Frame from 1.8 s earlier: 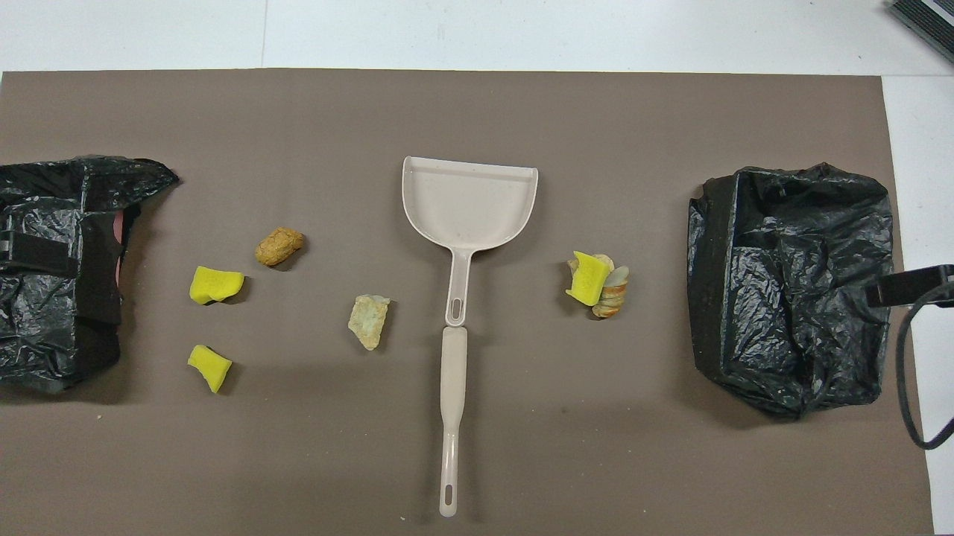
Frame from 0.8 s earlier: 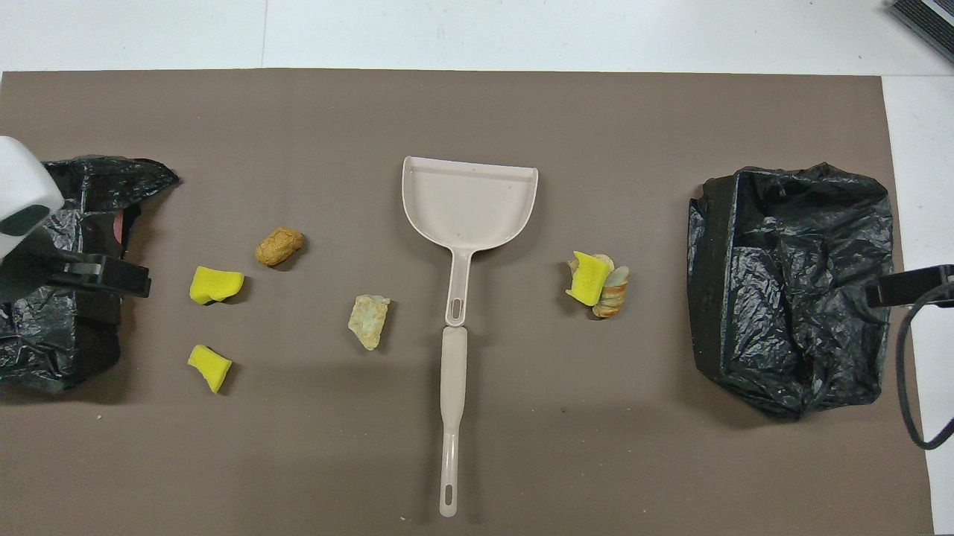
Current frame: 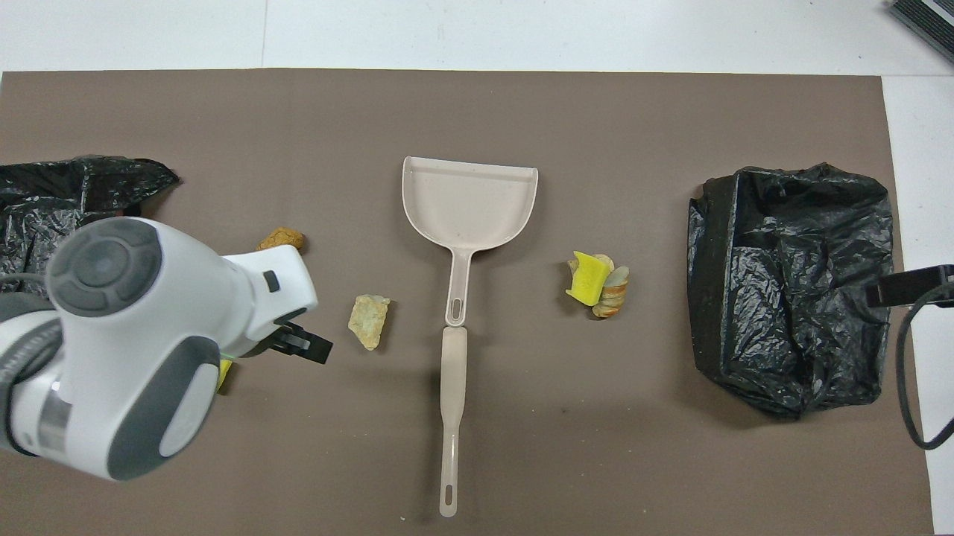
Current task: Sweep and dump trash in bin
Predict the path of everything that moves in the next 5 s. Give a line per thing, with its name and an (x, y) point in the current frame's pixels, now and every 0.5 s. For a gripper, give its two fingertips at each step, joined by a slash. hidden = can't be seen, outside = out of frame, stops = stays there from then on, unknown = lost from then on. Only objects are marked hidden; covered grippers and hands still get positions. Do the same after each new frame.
beige dustpan: (468, 217) (468, 217) (468, 217) (468, 217) (468, 217) (468, 217) (468, 218) (468, 218) (466, 218) (476, 212) (475, 271)
beige hand brush: (452, 418) (452, 418) (452, 418) (450, 418) (412, 415) (374, 412) (327, 408) (245, 402) (220, 385) (252, 368) (256, 352)
yellow sponge piece: hidden (216, 284) (216, 284) (216, 284) (216, 284) (216, 284) (216, 284) (216, 284) (217, 283) (236, 264) (243, 256)
yellow sponge wedge: (210, 366) (210, 366) (210, 366) (210, 366) (210, 366) (210, 366) (213, 364) (219, 360) (234, 350) hidden (300, 325)
robot's left gripper: (347, 359)/(286, 337) (468, 428)/(411, 403) (473, 450)/(422, 425) (455, 443)/(434, 433) (422, 444)/(406, 440) (313, 424)/(295, 426) (221, 430)/(201, 436) (198, 433)/(180, 440) (236, 397)/(220, 402) (291, 386)/(275, 388) (281, 377)/(263, 378)
robot's right gripper: outside/(874, 296) outside/(872, 298) (831, 268)/(753, 275) (755, 262)/(685, 270) (734, 269)/(666, 278) (612, 270)/(547, 264) (507, 281)/(451, 271) (481, 292)/(433, 286) (477, 287)/(459, 288) (546, 290)/(529, 301) (565, 327)/(558, 345)

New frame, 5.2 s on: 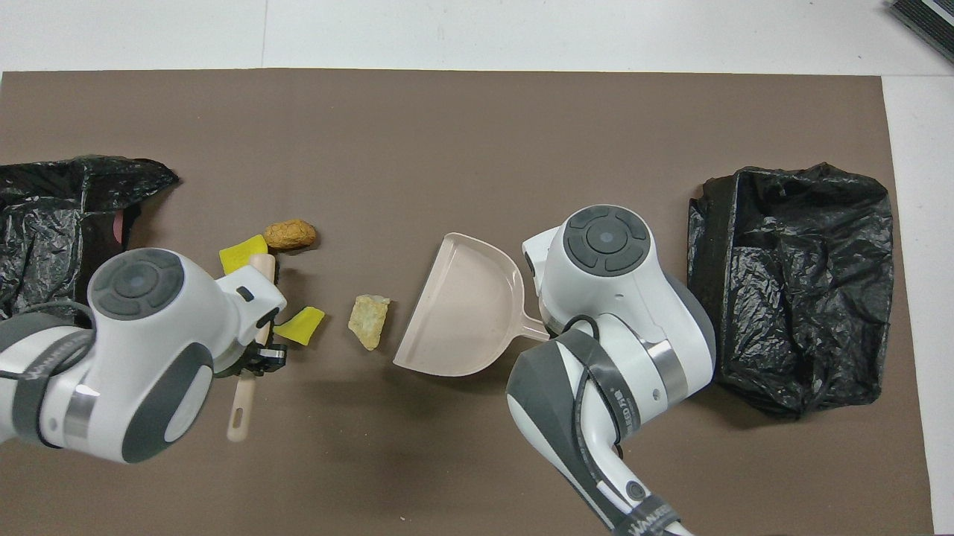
beige dustpan: (473, 310) (452, 320) (455, 320) (460, 332) stops
beige hand brush: (250, 345) (184, 294) (182, 286) (232, 267) (378, 341) (377, 348) (284, 344) (187, 339) (233, 346) (313, 362) (405, 380)
yellow sponge piece: (243, 256) (243, 256) (243, 256) (275, 253) (427, 343) (437, 346) (426, 342) (426, 343) (424, 344) (423, 344) (457, 340)
yellow sponge wedge: (300, 325) (239, 289) (234, 290) (262, 272) (228, 302) (227, 304) hidden (241, 301) (279, 293) (358, 309) (449, 327)
brown oval nugget: (291, 234) (291, 234) (291, 234) (304, 227) (466, 332) (479, 335) (479, 332) (479, 332) (478, 332) (477, 332) (486, 316)
pale bread chunk: (368, 320) (368, 320) (368, 320) (368, 320) (445, 366) (459, 369) (460, 368) (461, 368) (459, 368) (458, 368) (471, 367)
robot's left gripper: (243, 358)/(226, 358) (182, 306)/(165, 302) (209, 283)/(193, 278) (271, 304)/(259, 295) (373, 364)/(364, 351) (363, 371)/(350, 362) (223, 360)/(206, 357) (140, 370)/(122, 370) (235, 369)/(218, 368) (341, 390)/(326, 385) (413, 403)/(398, 398)
robot's right gripper: (559, 331)/(553, 350) (544, 355)/(535, 373) (552, 359)/(544, 377) stops

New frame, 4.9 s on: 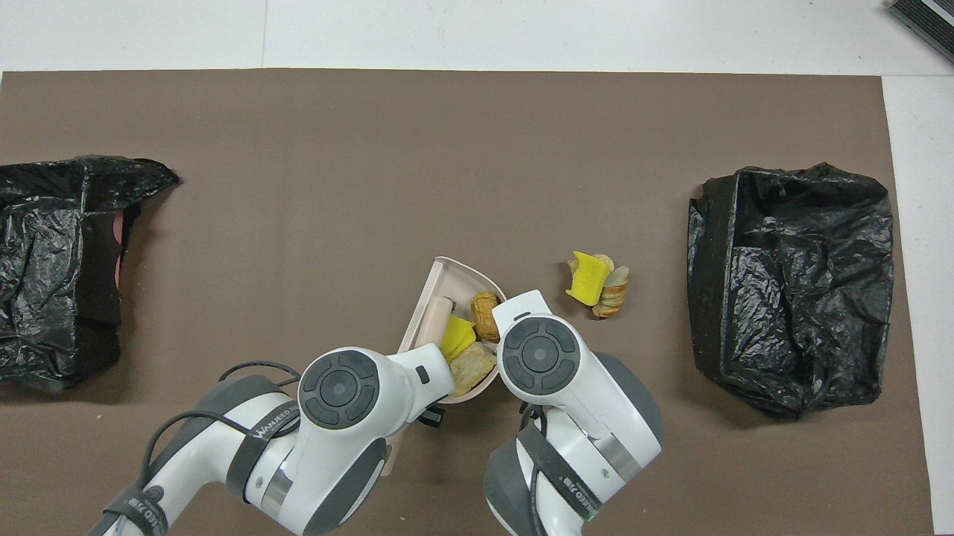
beige dustpan: (458, 333) (458, 333) (506, 304) (666, 266) (858, 311) (897, 335) (898, 336) (911, 339) (822, 315) (629, 252) (493, 208)
beige hand brush: (413, 386) (372, 358) (330, 341) (364, 367) (399, 419) (402, 423) stops
yellow sponge piece: (459, 339) (446, 344) (488, 312) (645, 275) (834, 320) (844, 344) (796, 349) (772, 350) hidden hidden (771, 350)
yellow sponge wedge: (452, 329) (438, 317) (481, 284) (636, 240) (822, 285) (825, 315) (773, 328) (747, 332) hidden hidden (745, 333)
brown oval nugget: (486, 316) (484, 316) (535, 289) (701, 251) (885, 287) (875, 302) (802, 301) (766, 301) hidden hidden (766, 301)
pale bread chunk: (471, 368) (471, 365) (513, 340) (672, 308) (870, 351) (884, 362) (834, 353) (811, 346) hidden hidden (808, 345)
robot's left gripper: (415, 406)/(401, 401) (374, 378)/(359, 376) (334, 362)/(319, 360) (372, 385)/(357, 385) (410, 437)/(394, 439) (415, 437)/(390, 441) (410, 390)/(352, 405) (351, 310)/(290, 324) (243, 264)/(179, 270) (134, 263)/(68, 263) (109, 259)/(38, 263)
robot's right gripper: (549, 361)/(543, 379) (549, 361)/(543, 378) (600, 344)/(590, 363) (782, 320)/(771, 340) outside outside outside outside outside (722, 329)/(701, 345) (518, 288)/(497, 291)

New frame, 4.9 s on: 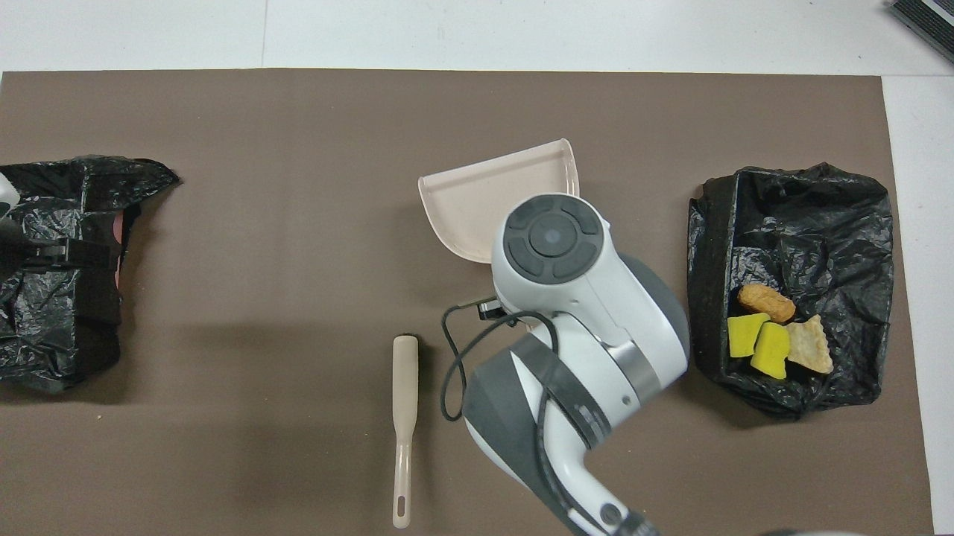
beige dustpan: (507, 213) (430, 185) (417, 192) (410, 197) (410, 197) (410, 197) (410, 197) (410, 197) (410, 195) (410, 183) (387, 164)
beige hand brush: (404, 429) (404, 429) (404, 429) (404, 429) (404, 429) (404, 429) (404, 429) (404, 429) (417, 432) (468, 422) (594, 347)
robot's left gripper: (108, 261)/(40, 264) (107, 251)/(29, 256) (94, 265)/(12, 270) (95, 284)/(14, 284) (186, 287)/(111, 273) (294, 282)/(231, 260) (371, 280)/(316, 260) (420, 267)/(365, 255) (431, 264)/(397, 260) (408, 248)/(389, 245) (358, 226)/(339, 219)
robot's right gripper: (541, 304)/(520, 309) (437, 263)/(419, 263) (422, 267)/(395, 266) (438, 274)/(379, 273) (441, 387)/(379, 393) (436, 459)/(379, 471) (438, 470)/(381, 481) (436, 472)/(389, 481) (428, 476)/(412, 479) (478, 470)/(462, 474) (615, 406)/(597, 410)

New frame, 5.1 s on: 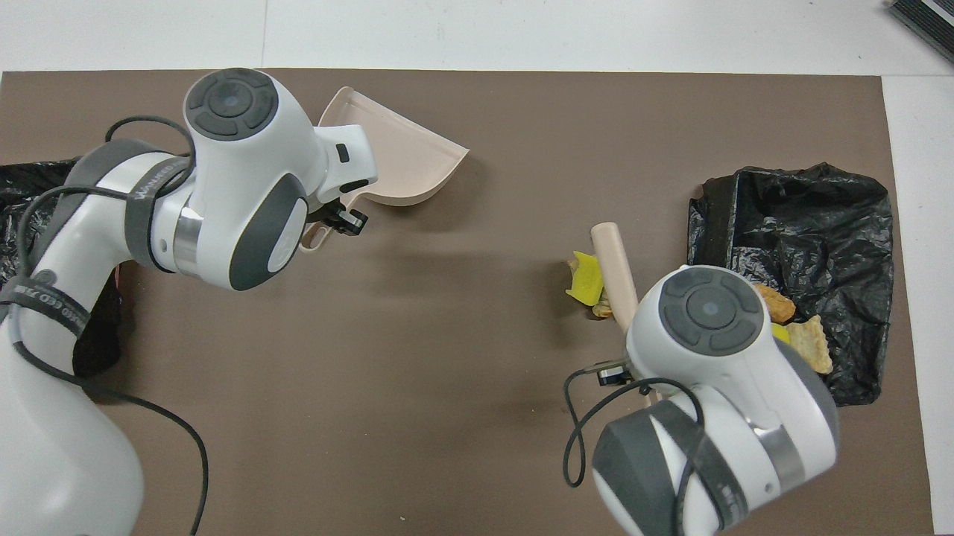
beige dustpan: (380, 159) (390, 199) (414, 248) (441, 287) (438, 284) (417, 269) (401, 257) (372, 226) (315, 209) (219, 214) (92, 236)
beige hand brush: (630, 323) (631, 317) (607, 320) (541, 328) (506, 329) (538, 340) (496, 386) (463, 407) (445, 419) (437, 424) (437, 424)
yellow sponge piece with green backing: (587, 277) (584, 284) (561, 290) (503, 282) (457, 257) (441, 245) (423, 231) (392, 196) (337, 178) (241, 181) (109, 201)
ridged bread crust piece: (611, 293) (607, 300) (583, 310) (522, 320) (476, 323) (461, 315) (442, 304) (412, 277) (357, 264) (259, 270) (129, 294)
small bread piece: (592, 266) (589, 269) (566, 273) (513, 270) (476, 254) (462, 237) (445, 227) (414, 193) (361, 176) (266, 178) (138, 198)
robot's left gripper: (342, 224)/(324, 215) (304, 234)/(291, 217) (325, 275)/(323, 255) (361, 315)/(358, 295) (363, 317)/(359, 298) (335, 298)/(331, 280) (320, 287)/(316, 269) (281, 252)/(278, 233) (223, 235)/(221, 214) (120, 243)/(119, 222) outside
robot's right gripper: (646, 375)/(628, 379) (690, 339)/(673, 342) (623, 358)/(608, 359) (549, 374)/(534, 373) (484, 384)/(468, 383) (557, 401)/(538, 402) (506, 438)/(488, 437) (474, 462)/(457, 462) (454, 475)/(438, 476) (447, 474)/(430, 474) (448, 467)/(427, 467)

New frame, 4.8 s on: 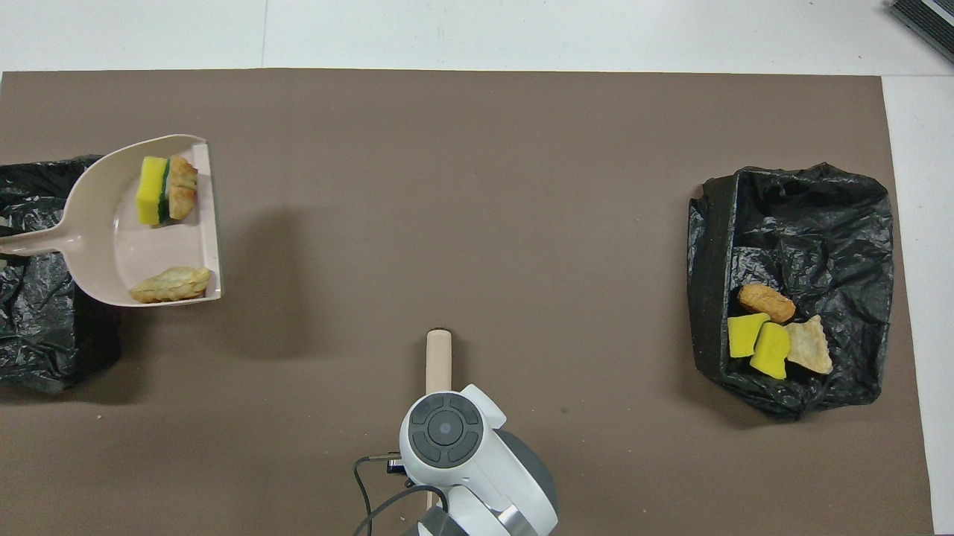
beige dustpan: (131, 225) (13, 259) hidden hidden hidden (22, 269) (75, 271) (212, 263) (365, 251) (437, 253) (460, 253)
yellow sponge piece with green backing: (152, 191) (21, 223) hidden (49, 277) (50, 278) (51, 278) hidden hidden (49, 277) stops
ridged bread crust piece: (170, 283) (44, 315) hidden hidden hidden (13, 350) (13, 349) hidden hidden hidden (13, 348)
small bread piece: (180, 188) (51, 220) hidden (31, 268) (33, 268) (34, 268) hidden hidden (31, 270) stops
robot's left gripper: (15, 259)/(14, 236) outside outside outside outside outside outside (118, 324)/(103, 305) (311, 327)/(291, 314) (436, 323)/(416, 315) (452, 323)/(432, 319)
robot's right gripper: (447, 468)/(426, 468) (457, 462)/(411, 462) (513, 365)/(455, 358) (593, 297)/(534, 285) (706, 249)/(638, 237) (886, 250)/(803, 242) outside/(874, 275) outside/(884, 274) stops

